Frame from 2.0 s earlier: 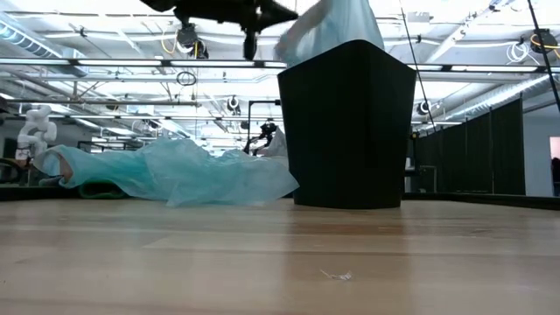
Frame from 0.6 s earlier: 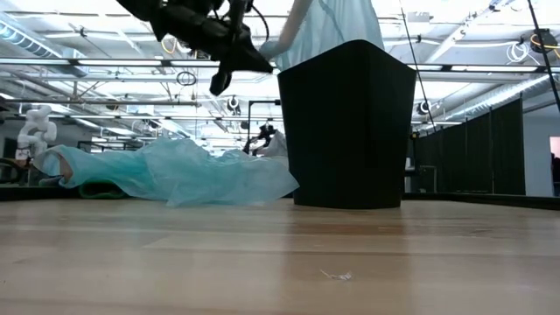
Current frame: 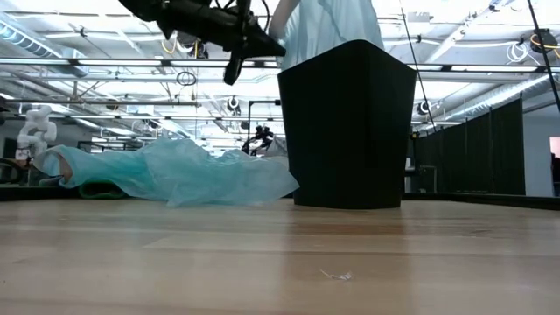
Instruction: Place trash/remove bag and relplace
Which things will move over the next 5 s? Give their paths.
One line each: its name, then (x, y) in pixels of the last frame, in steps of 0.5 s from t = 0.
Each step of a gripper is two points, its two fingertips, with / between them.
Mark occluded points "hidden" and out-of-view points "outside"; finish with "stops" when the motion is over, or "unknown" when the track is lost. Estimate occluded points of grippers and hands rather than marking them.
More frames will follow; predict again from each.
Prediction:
light blue trash bag with grey band: (335, 65) (336, 66) (339, 77) (341, 82) (340, 86) (338, 91) (338, 94) (337, 96) stops
robot's left gripper: (286, 51)/(286, 51) (290, 34)/(290, 34) (291, 32)/(291, 32) (293, 28)/(293, 28) (292, 30)/(292, 30) (291, 32)/(291, 32) (280, 48)/(280, 48) (277, 53)/(277, 53) (283, 46)/(283, 46) stops
robot's right gripper: outside outside outside outside (297, 10)/(301, 14) (290, 24)/(296, 29) (282, 31)/(288, 37) (281, 31)/(287, 37) (275, 34)/(281, 40) (281, 42)/(287, 48) (284, 48)/(286, 49)

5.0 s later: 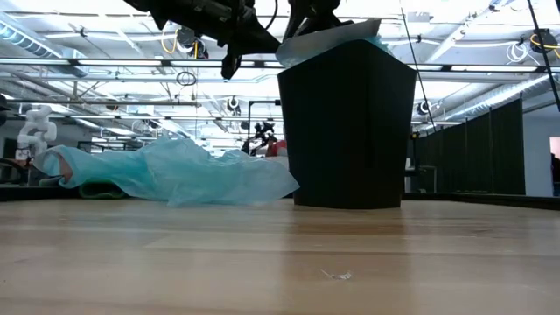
robot's left gripper: (284, 45)/(284, 45) (283, 45)/(283, 45) (282, 48)/(282, 48) (282, 49)/(282, 49) (282, 48)/(282, 48) (281, 48)/(281, 48) (280, 52)/(280, 52) (272, 47)/(272, 47) (269, 51)/(269, 51) (278, 59)/(278, 59) (294, 34)/(294, 34)
robot's right gripper: (284, 48)/(286, 49) (290, 38)/(290, 38) outside (289, 31)/(292, 33) (284, 38)/(289, 43) (281, 44)/(285, 49) (283, 55)/(283, 55) (285, 58)/(285, 58) (286, 34)/(286, 34) (288, 34)/(288, 34) (281, 27)/(281, 27)

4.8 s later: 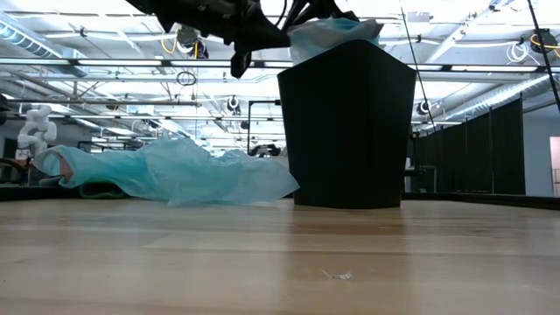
black trash bin: (347, 128) (347, 128) (347, 128) (347, 128) (347, 128) (347, 128) (347, 128) (347, 128) (347, 128) (349, 118) (345, 109)
light blue trash bag with grey band: (341, 97) (345, 92) (347, 91) (346, 96) (345, 100) (345, 100) (345, 98) (344, 97) (343, 99) (344, 90) (344, 79)
robot's left gripper: (292, 41)/(292, 41) (295, 32)/(295, 32) (300, 22)/(300, 22) (300, 23)/(300, 23) (298, 29)/(298, 29) (297, 29)/(297, 29) (295, 33)/(295, 33) (289, 22)/(289, 22) (269, 42)/(269, 42) (260, 54)/(260, 54) (259, 55)/(259, 55)
robot's right gripper: (284, 30)/(284, 30) (304, 17)/(304, 17) (323, 15)/(327, 19) (300, 28)/(311, 38) (303, 46)/(304, 47) (301, 45)/(301, 45) (305, 30)/(305, 30) (309, 31)/(311, 32) (290, 33)/(302, 45) (286, 68)/(287, 69) (289, 42)/(289, 42)

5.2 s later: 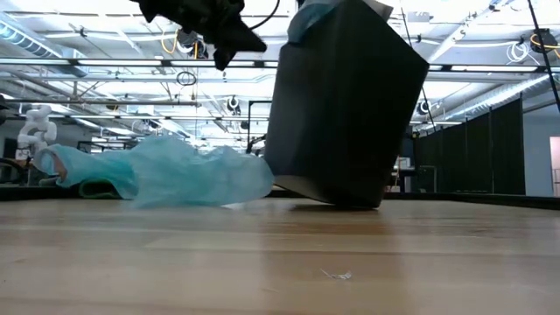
black trash bin: (341, 108) (353, 112) (364, 116) (375, 120) stops
light blue trash bag with grey band: (344, 76) (350, 75) (357, 73) (363, 72) (361, 63) (356, 59) (354, 58) (346, 57) (349, 57) (358, 61) (366, 65)
robot's left gripper: (265, 46)/(265, 46) (288, 30)/(288, 30) (299, 41)/(299, 41) (301, 34)/(301, 34) (300, 29)/(300, 29) outside outside outside outside outside outside
robot's right gripper: (291, 42)/(291, 42) (291, 35)/(291, 35) (293, 26)/(293, 26) outside outside outside outside outside outside outside outside

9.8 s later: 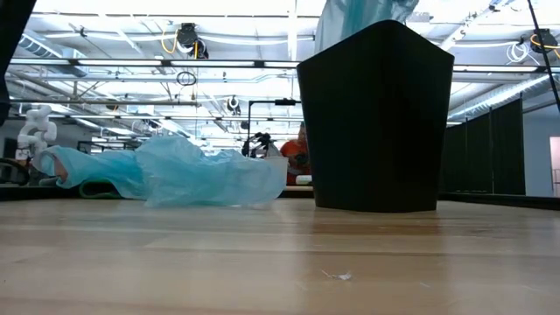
light blue trash bag with grey band: (367, 66) (371, 66) (381, 68) (381, 69) (372, 69) (366, 68) (364, 67) stops

